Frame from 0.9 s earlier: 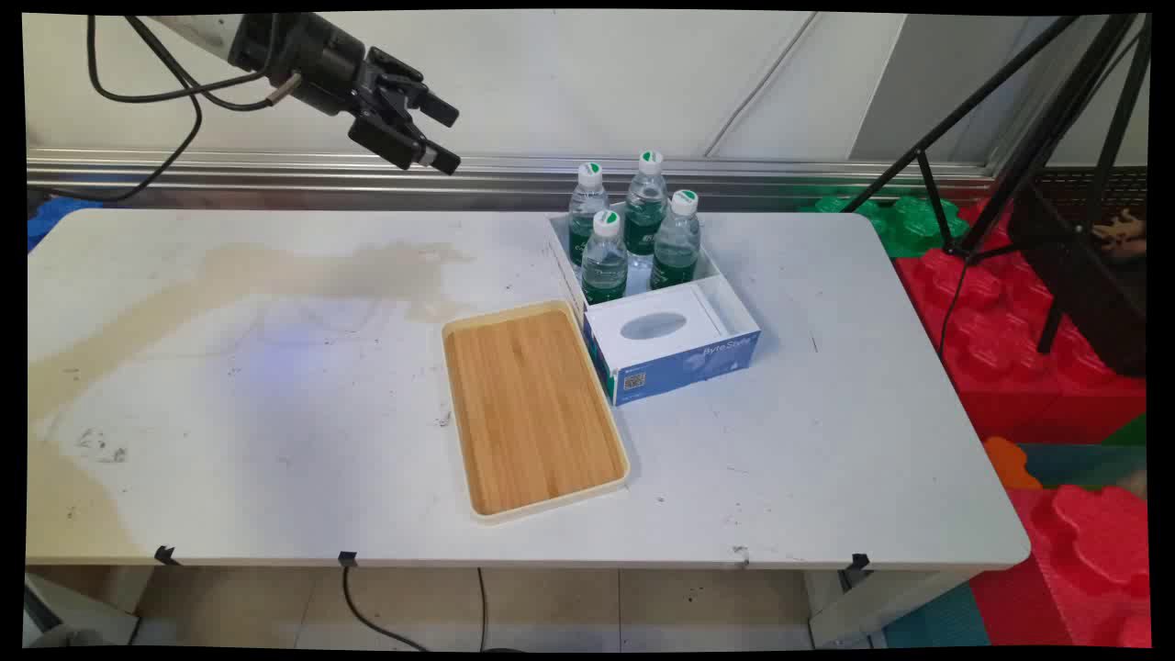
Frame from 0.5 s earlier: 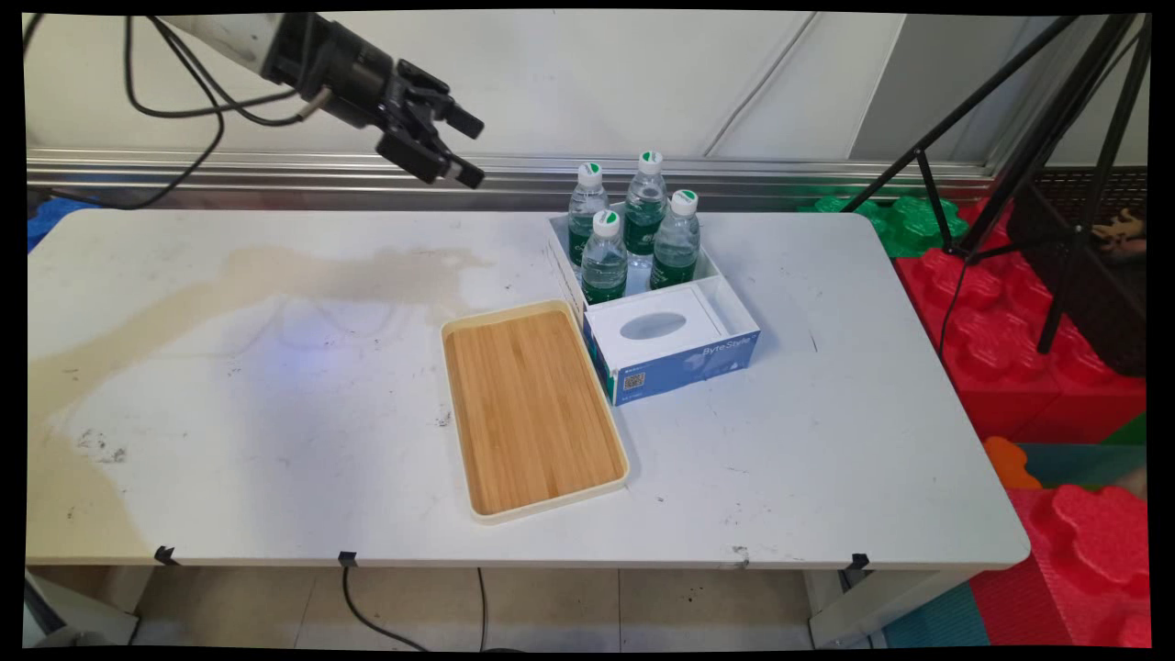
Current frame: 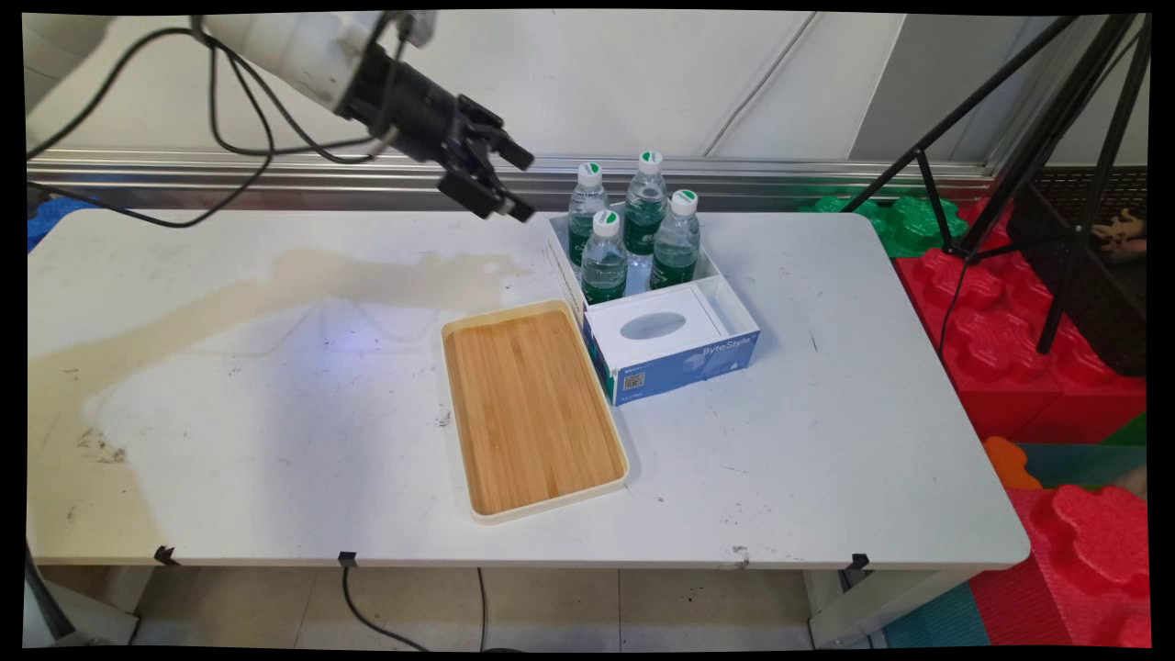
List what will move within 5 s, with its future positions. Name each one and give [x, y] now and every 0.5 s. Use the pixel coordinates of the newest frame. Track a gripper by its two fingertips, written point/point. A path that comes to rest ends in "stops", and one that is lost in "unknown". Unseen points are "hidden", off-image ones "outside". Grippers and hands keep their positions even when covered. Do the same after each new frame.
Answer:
water bottle with green label: [604, 268] [604, 268] [604, 268] [604, 268] [610, 270] [607, 261] [595, 233] [571, 208] [537, 221] [514, 252] [516, 306]
black two-finger gripper: [529, 215]/[529, 162] [563, 251]/[563, 198] [594, 278]/[593, 224] [614, 293]/[612, 240] [626, 286]/[623, 252] [623, 273]/[620, 242] [608, 244]/[604, 211] [582, 218]/[576, 184] [550, 233]/[545, 197] [527, 267]/[523, 228] [529, 325]/[527, 286]

